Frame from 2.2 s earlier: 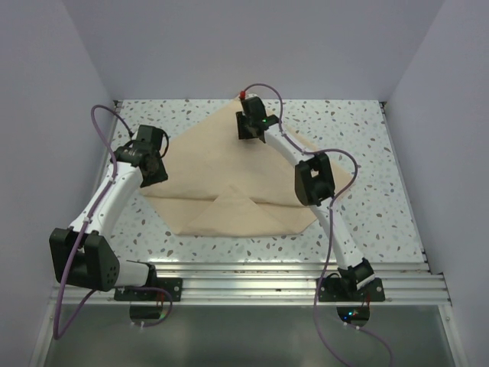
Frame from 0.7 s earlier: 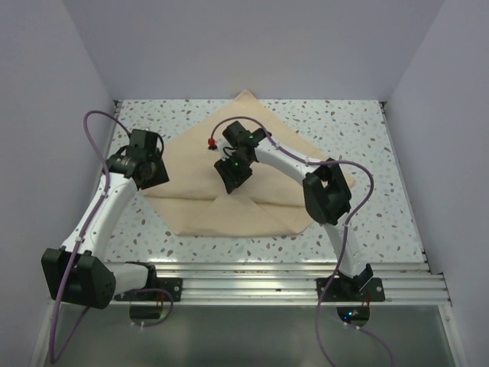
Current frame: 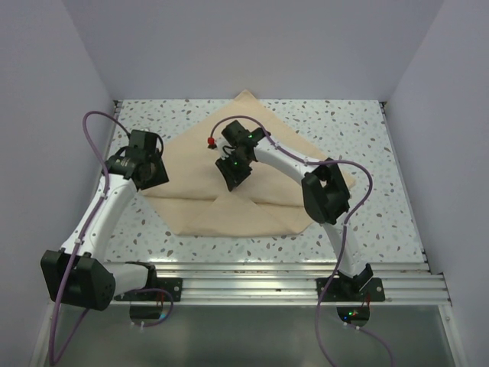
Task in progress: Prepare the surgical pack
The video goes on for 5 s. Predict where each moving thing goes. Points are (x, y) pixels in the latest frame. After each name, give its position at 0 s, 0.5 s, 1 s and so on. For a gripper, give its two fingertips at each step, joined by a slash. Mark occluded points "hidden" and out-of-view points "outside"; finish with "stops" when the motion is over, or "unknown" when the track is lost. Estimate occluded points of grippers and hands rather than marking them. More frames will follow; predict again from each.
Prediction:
beige wrapping cloth: (241, 174) (241, 173) (241, 163) (241, 160) stops
robot's left gripper: (154, 183)/(164, 180) (152, 183)/(162, 180) (151, 184)/(161, 181) (152, 190)/(161, 187) (152, 191)/(162, 188) (155, 177)/(169, 173) (167, 168)/(181, 164) (191, 163)/(199, 160) (232, 171)/(236, 171) (231, 167)/(236, 166) (227, 165)/(232, 164)
robot's right gripper: (230, 189)/(234, 186) (232, 187)/(232, 187) (237, 134)/(237, 134) (244, 123)/(244, 123) (246, 130)/(246, 130) (245, 125)/(262, 124) (340, 144)/(356, 156) (334, 174)/(348, 186) (340, 182)/(352, 194) (339, 177)/(348, 188) (343, 175)/(348, 183)

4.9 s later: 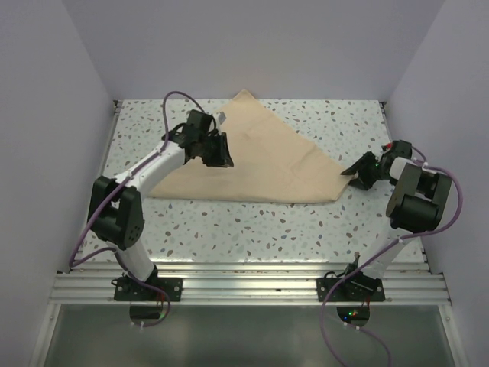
beige wrapping cloth: (241, 159) (240, 159) (238, 158) (236, 158) (234, 157) (233, 156) (232, 155) (232, 155) (229, 155) (222, 155) (218, 155)
robot's left gripper: (228, 165)/(233, 165) (215, 162)/(221, 161) (165, 154)/(169, 151) (249, 173)/(249, 173) (274, 188)/(274, 188) (271, 196)/(271, 196) (272, 196)/(272, 196) (279, 194)/(279, 194) (279, 201)/(279, 201) (246, 169)/(246, 169) (197, 168)/(197, 168)
robot's right gripper: (342, 175)/(348, 183) (346, 179)/(346, 180) (339, 168)/(339, 168) (331, 159)/(331, 159) (329, 153)/(329, 153) (327, 150)/(327, 150) (319, 146)/(320, 146) (320, 144)/(320, 144) (315, 141)/(315, 142) (288, 133)/(288, 133) (247, 137)/(247, 137)

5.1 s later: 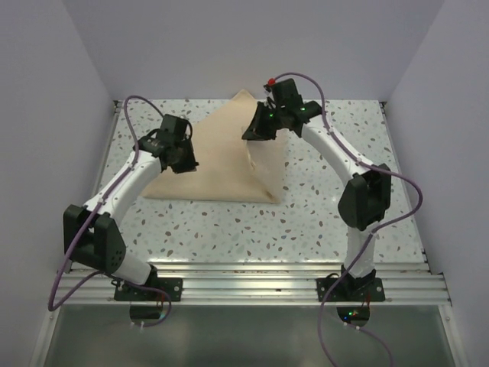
robot's left gripper: (195, 169)/(195, 169) (176, 170)/(176, 170) (170, 178)/(170, 178) (167, 180)/(167, 180) (162, 184)/(162, 184) (144, 183)/(151, 180) (126, 173)/(142, 162) (110, 159)/(126, 151) (117, 168)/(131, 161) (119, 169)/(130, 165) (121, 170)/(129, 167)
robot's right gripper: (244, 138)/(244, 138) (222, 150)/(222, 150) (210, 158)/(210, 158) (204, 157)/(204, 157) (196, 167)/(200, 168) (197, 157)/(208, 159) (249, 149)/(261, 150) (258, 173)/(269, 174) (264, 168)/(274, 169) stops

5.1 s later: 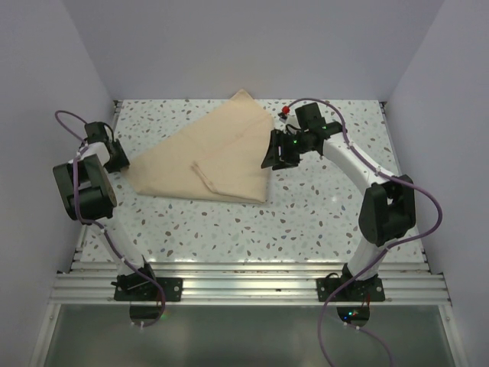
beige wrapping cloth: (209, 154) (212, 154) (216, 154) (223, 153) (228, 152) (232, 152) (235, 151) (236, 152) (241, 153) (242, 153) (246, 153)
robot's left gripper: (121, 170)/(128, 167) (135, 168)/(135, 168) (156, 154)/(156, 154) (185, 146)/(185, 146) (212, 137)/(212, 137) (227, 133)/(227, 133) (231, 134)/(231, 134) (244, 140)/(244, 140) (258, 143)/(258, 143) (272, 151)/(272, 151) (282, 159)/(282, 159)
robot's right gripper: (262, 166)/(272, 168) (263, 168)/(273, 170) (257, 173)/(258, 173) (224, 178)/(224, 178) (213, 180)/(213, 180) (206, 188)/(206, 188) (221, 176)/(221, 176) (237, 185)/(237, 185) (243, 190)/(243, 190) (283, 176)/(283, 176) (283, 197)/(283, 197)

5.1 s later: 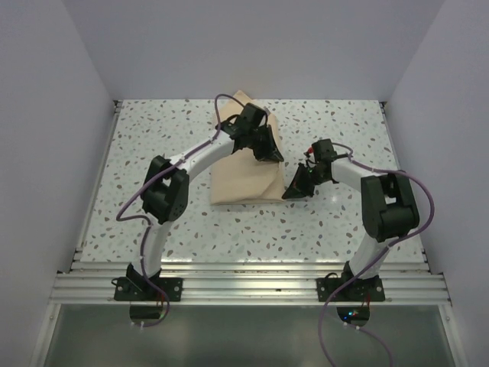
beige wrapping cloth: (247, 153) (247, 153) (247, 153) (247, 153) (247, 153) (247, 153) (247, 153) (246, 158) (244, 170) stops
robot's left gripper: (283, 160)/(283, 160) (282, 166)/(289, 164) (255, 146)/(267, 143) (197, 143)/(211, 138) (210, 154)/(213, 153) (215, 157)/(215, 157) (216, 162)/(216, 162) (213, 167)/(213, 167) (202, 179)/(203, 178) (194, 124)/(208, 121) (200, 136)/(211, 132)
robot's right gripper: (283, 197)/(283, 197) (284, 193)/(284, 193) (284, 170)/(284, 170) (282, 178)/(282, 178) (277, 146)/(279, 147) (276, 160)/(276, 160) (277, 162)/(277, 162) (277, 169)/(277, 169) (279, 176)/(279, 176) (268, 121)/(283, 126) (268, 129)/(282, 136)

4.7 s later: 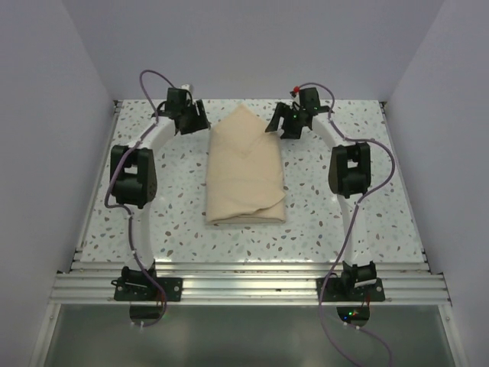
beige wrapping cloth: (244, 170) (244, 170) (244, 170) (244, 170) (244, 170) (244, 170) (244, 170) (244, 169) (244, 167) (245, 186) (246, 205)
robot's left gripper: (196, 130)/(209, 126) (199, 137)/(209, 134) (214, 122)/(214, 122) (218, 141)/(218, 141) (209, 135)/(216, 132) (205, 131)/(213, 127) (208, 136)/(216, 132) (216, 133)/(216, 133) (210, 128)/(210, 128) (201, 160)/(201, 160) (205, 197)/(205, 197)
robot's right gripper: (267, 131)/(281, 137) (270, 129)/(283, 135) (277, 131)/(277, 131) (267, 143)/(267, 143) (273, 128)/(277, 133) (276, 132)/(283, 138) (268, 133)/(275, 138) (269, 135)/(270, 135) (271, 130)/(271, 130) (279, 161)/(279, 161) (285, 188)/(285, 188)

